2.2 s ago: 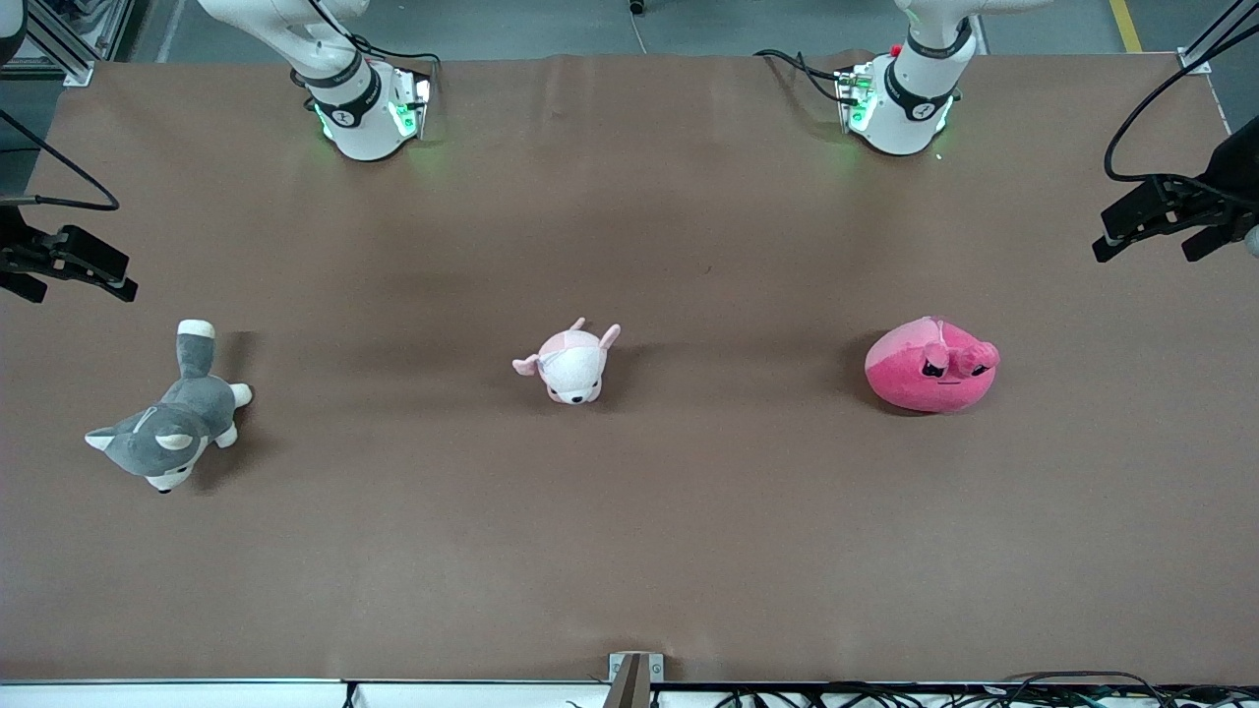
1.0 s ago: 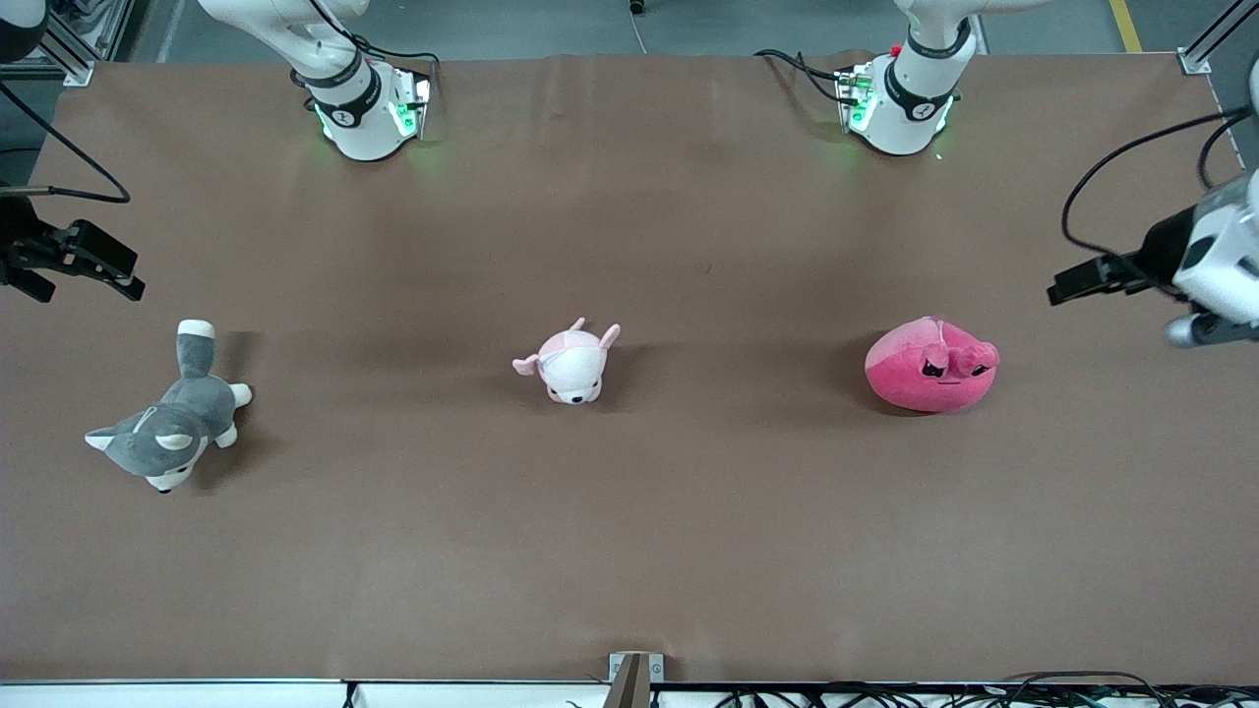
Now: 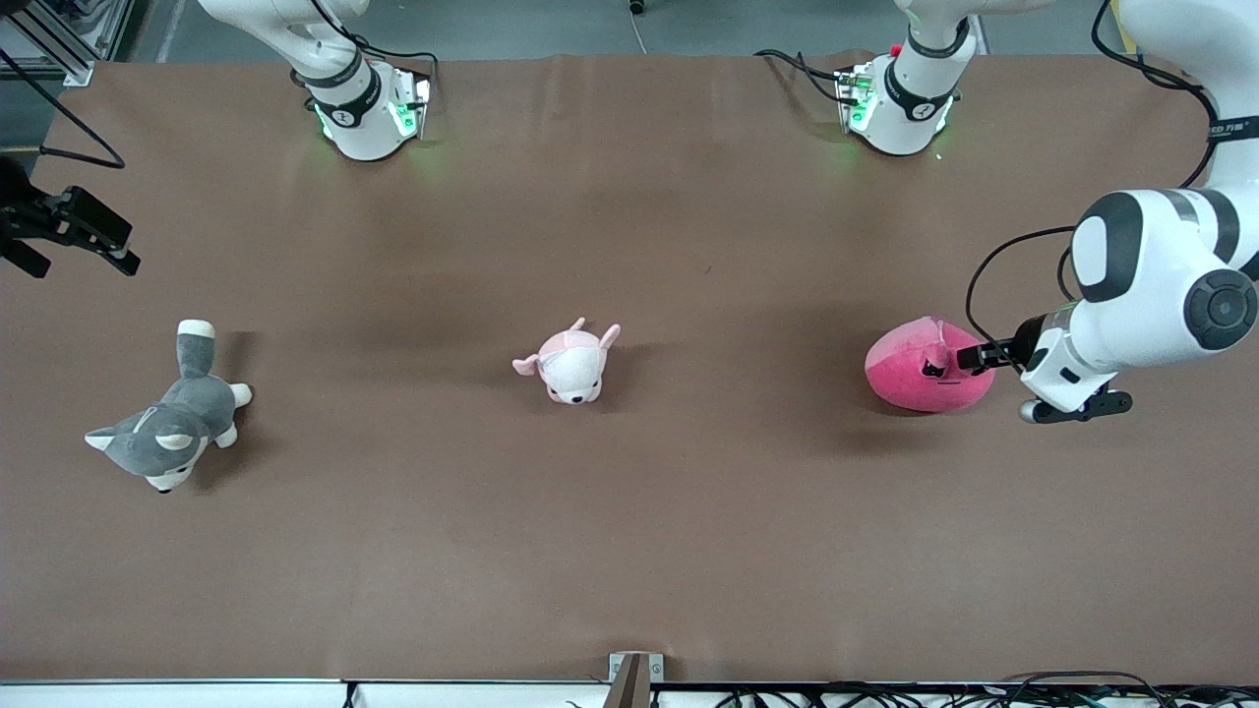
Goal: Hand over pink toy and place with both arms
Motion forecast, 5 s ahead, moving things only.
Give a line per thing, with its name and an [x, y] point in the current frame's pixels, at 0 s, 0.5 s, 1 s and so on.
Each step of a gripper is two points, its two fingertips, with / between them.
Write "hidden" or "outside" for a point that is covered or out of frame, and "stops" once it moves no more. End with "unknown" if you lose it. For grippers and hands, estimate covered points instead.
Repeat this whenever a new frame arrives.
round bright pink plush toy: [931, 366] [907, 358] [882, 349] [817, 320] [687, 264] [583, 242] [537, 250] [533, 258] [528, 266] stops
robot's left gripper: [963, 362]/[1010, 355] [968, 367]/[982, 364] [957, 360]/[964, 358] [852, 309]/[859, 306] [702, 230]/[710, 227] [587, 189]/[595, 187] [535, 235]/[542, 233] stops
robot's right gripper: [49, 270]/[133, 268] [90, 264]/[164, 257] [139, 281]/[208, 269] [257, 277]/[298, 254] [310, 283]/[345, 260] [329, 302]/[363, 285] [370, 249]/[403, 233] [400, 248]/[435, 229] [449, 255]/[486, 235] [454, 262]/[492, 243] [460, 259]/[497, 240]

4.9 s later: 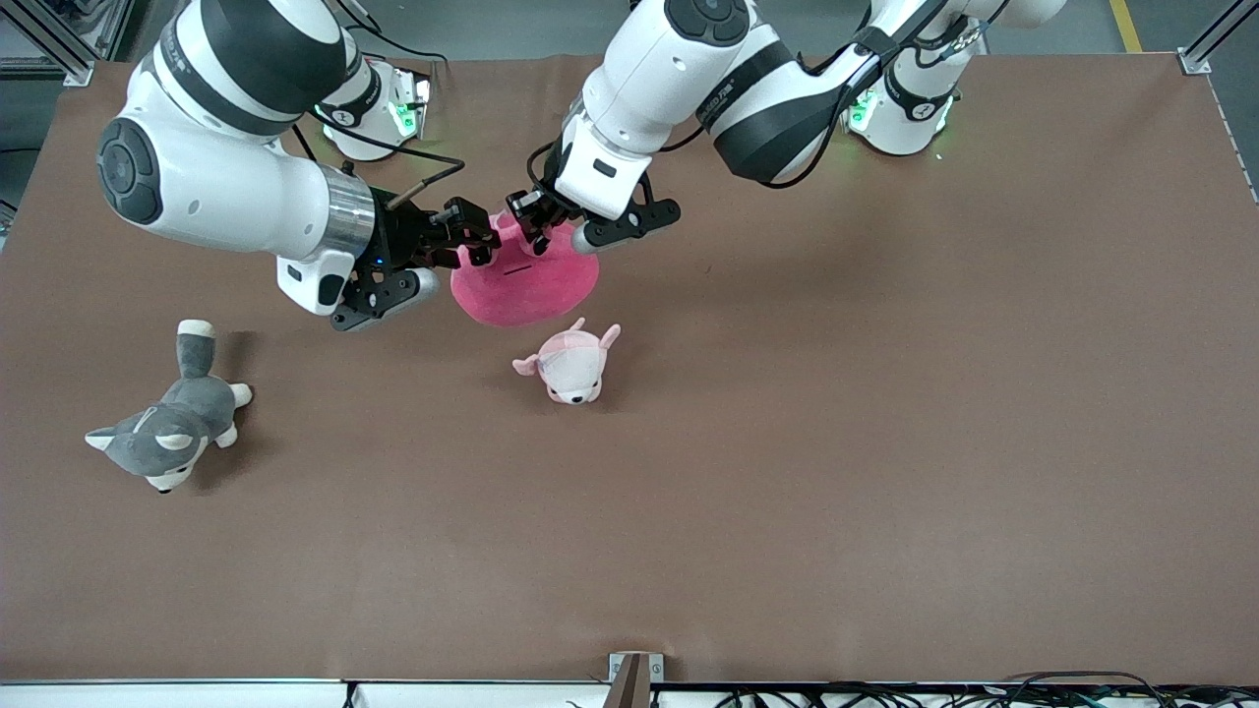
round bright pink plush toy: [525, 271] [531, 270] [535, 266] [504, 280] [454, 307] [380, 365] [374, 386] [371, 389] [362, 394] [353, 400] [344, 406]
robot's left gripper: [527, 237]/[534, 235] [527, 237]/[534, 236] [528, 237]/[534, 236] [520, 248]/[558, 240] [594, 234]/[662, 219] [796, 185]/[875, 163] [937, 214]/[1024, 199] [1088, 201]/[1180, 200] [1138, 196]/[1232, 199] [1126, 203]/[1218, 209] [1135, 213]/[1228, 218]
robot's right gripper: [459, 259]/[497, 240] [464, 253]/[492, 239] [473, 239]/[479, 236] [470, 237]/[475, 234] [400, 270]/[405, 268] [311, 340]/[315, 338] [323, 364]/[326, 362] [329, 369]/[332, 368] [332, 374]/[335, 373] [313, 380]/[319, 378] [220, 378]/[261, 378]

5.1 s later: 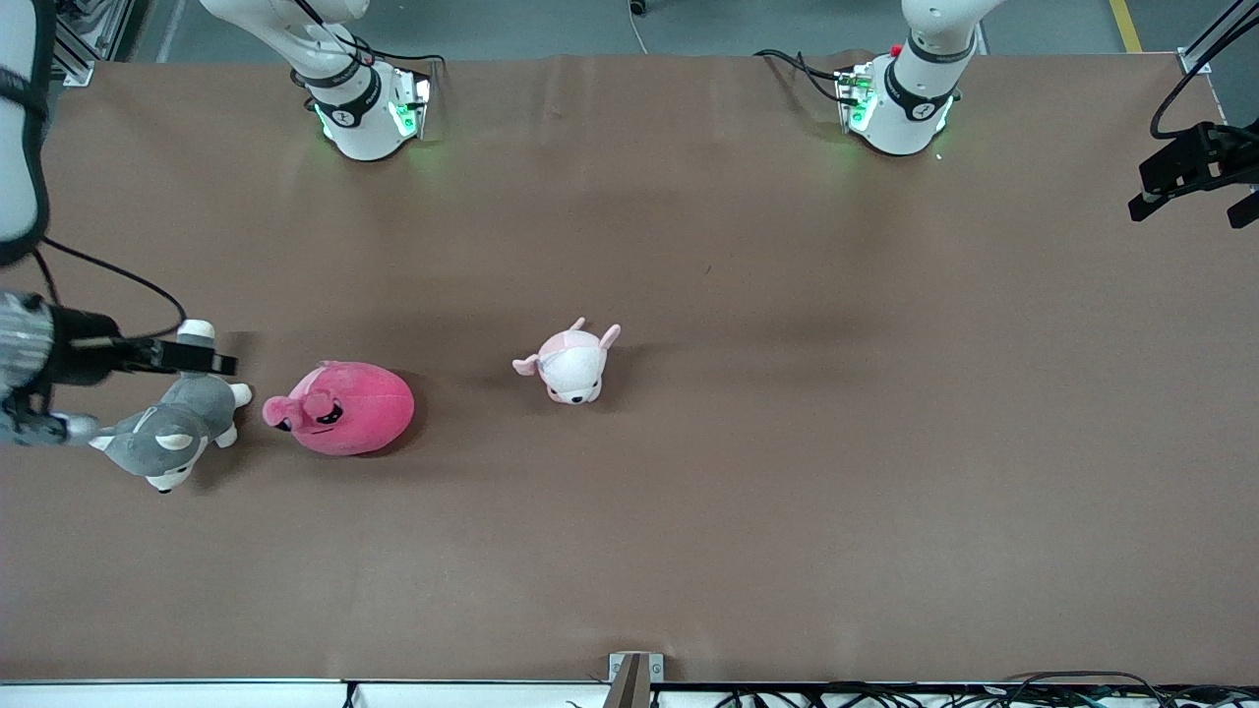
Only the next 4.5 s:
robot's left gripper: [1135, 214]/[1227, 220] [1150, 240]/[1242, 243] [1143, 259]/[1233, 263] [1133, 260]/[1224, 265] [1127, 259]/[1218, 264] stops
robot's right gripper: [181, 365]/[233, 366] [54, 337]/[131, 342] [37, 331]/[116, 336] [7, 329]/[88, 334] [27, 320]/[109, 324] [36, 296]/[117, 300] stops

